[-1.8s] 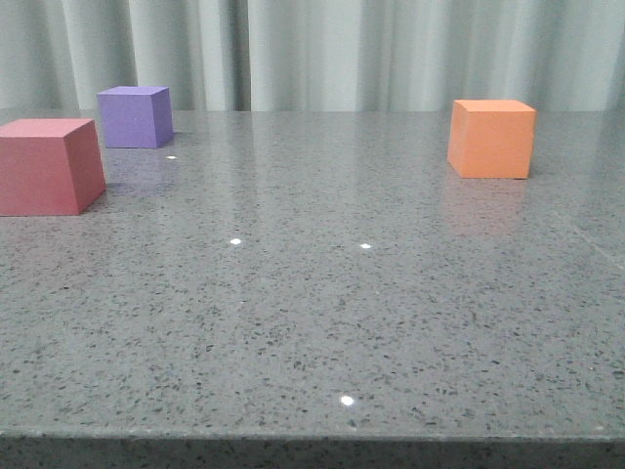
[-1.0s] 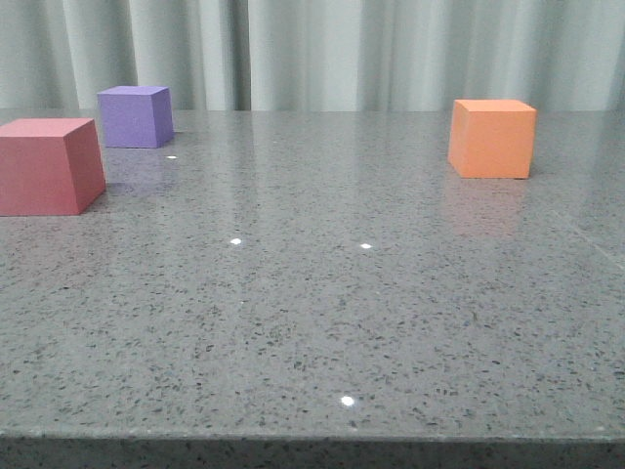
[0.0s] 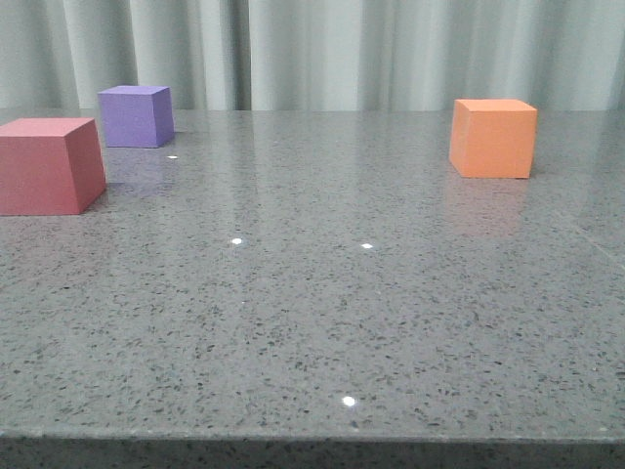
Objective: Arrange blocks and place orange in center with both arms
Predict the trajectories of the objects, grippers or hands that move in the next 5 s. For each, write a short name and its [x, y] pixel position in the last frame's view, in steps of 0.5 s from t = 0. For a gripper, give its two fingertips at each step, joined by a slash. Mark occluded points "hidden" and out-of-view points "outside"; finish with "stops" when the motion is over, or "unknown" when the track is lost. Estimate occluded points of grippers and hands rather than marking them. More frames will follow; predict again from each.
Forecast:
orange block: [492, 138] [492, 138] [492, 138] [492, 138] [444, 133] [364, 124] [285, 115] [268, 122] [267, 134] stops
robot's right gripper: outside outside [478, 37]/[548, 46] [465, 88]/[532, 93] [467, 126]/[517, 130] [334, 57]/[385, 67] [250, 95]/[301, 101] [243, 120]/[301, 125] [242, 56]/[310, 61] outside outside

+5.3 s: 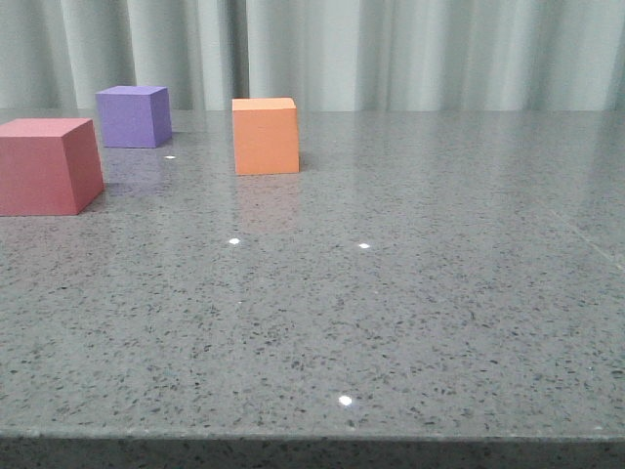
robot's left gripper: outside outside outside outside outside outside outside outside outside [238, 17]/[310, 4] [227, 47]/[296, 40]

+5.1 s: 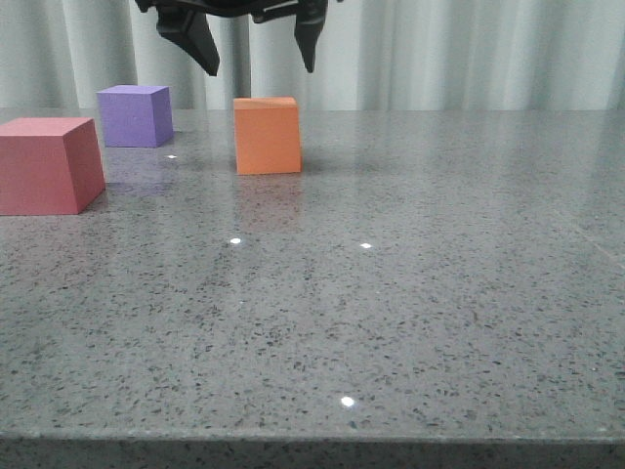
orange block: [267, 136] [266, 136] [251, 82] [167, 0] [74, 30] [70, 87] [83, 115] [88, 125] [93, 133] stops
robot's left gripper: [228, 55]/[297, 49] [237, 113]/[300, 112] [244, 99]/[290, 99] outside [20, 19]/[68, 15] [51, 77]/[95, 73] [63, 102]/[104, 98] [67, 99]/[108, 96] [70, 124]/[124, 120] outside outside

